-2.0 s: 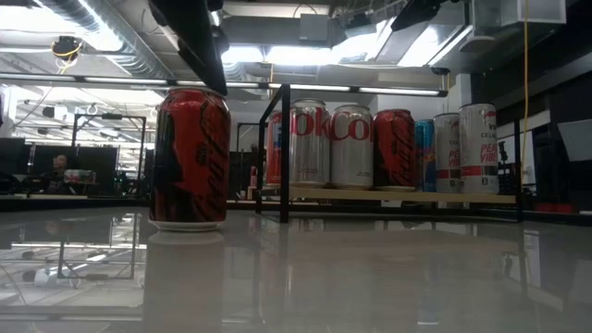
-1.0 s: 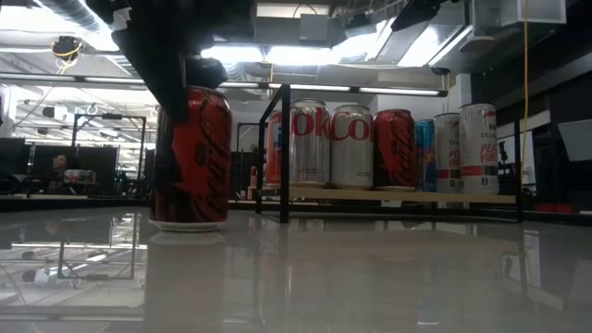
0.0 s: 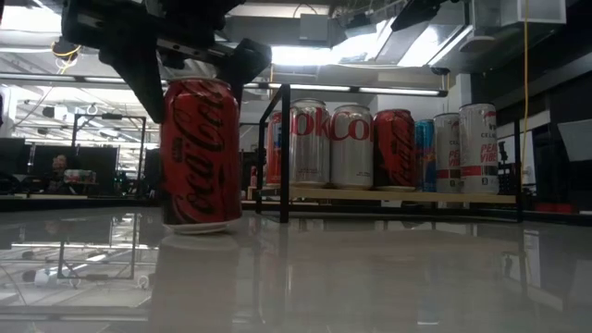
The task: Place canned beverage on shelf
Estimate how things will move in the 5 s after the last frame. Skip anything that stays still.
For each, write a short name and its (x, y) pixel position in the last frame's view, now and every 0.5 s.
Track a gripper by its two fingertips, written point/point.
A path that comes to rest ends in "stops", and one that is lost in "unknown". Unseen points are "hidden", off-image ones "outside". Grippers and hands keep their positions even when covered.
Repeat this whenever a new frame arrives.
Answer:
red Coca-Cola Zero can: (201, 155) (208, 157) (214, 158) stops
robot's left gripper: (233, 129)/(168, 123) (241, 128)/(170, 123) (244, 117)/(182, 110) (224, 26)/outside outside (141, 26)/outside (148, 57)/(124, 31) (156, 78)/(128, 55) (159, 83)/(130, 59) stops
robot's right gripper: (406, 14)/(392, 30) (406, 14)/(392, 29) (406, 14)/(392, 30) outside/(380, 12) outside outside outside/(236, 10) outside/(228, 30) outside/(225, 32) (202, 26)/(210, 62) (206, 88)/(218, 110)

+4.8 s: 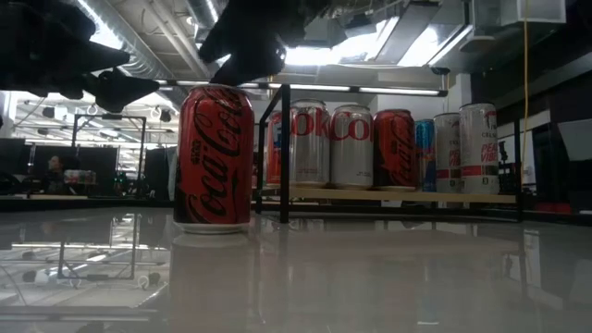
red Coca-Cola Zero can: (214, 158) (214, 158) (233, 145) (324, 86) (435, 57) (466, 101) (442, 135) (432, 151) (436, 150) (436, 147) (433, 139)
robot's right gripper: (205, 63)/(216, 92) (209, 119)/(221, 133) (208, 126)/(217, 137) (315, 45)/(308, 70) (435, 9)/(418, 33) (464, 75)/(452, 85) (440, 115)/(434, 120) (423, 131)/(418, 136) (428, 132)/(422, 138) (430, 129)/(424, 135) (431, 117)/(426, 124)

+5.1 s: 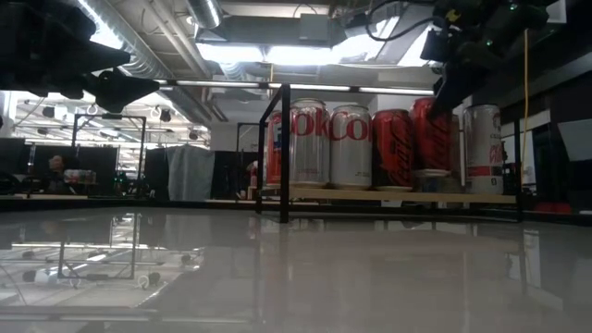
red Coca-Cola Zero can: (432, 137) (435, 148) stops
robot's right gripper: (428, 116)/(423, 123) (427, 131)/(422, 137) (427, 133)/(421, 139) (428, 132)/(420, 140) (431, 125)/(423, 133) (437, 76)/(428, 91) (454, 3)/(439, 32) outside/(456, 5) outside/(479, 15) outside/(477, 6) (486, 6)/(486, 6)

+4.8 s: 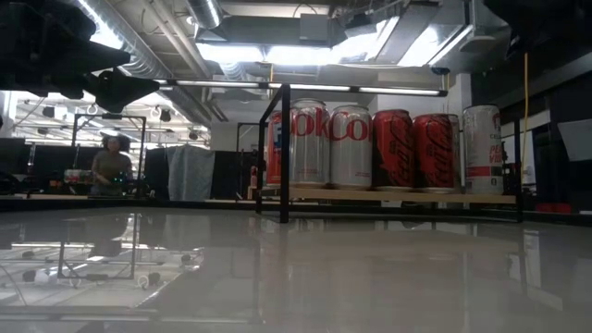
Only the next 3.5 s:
robot's right gripper: outside (483, 21)/(483, 21) (481, 66)/(481, 66) (466, 88)/(466, 88) (467, 93)/(467, 93) stops

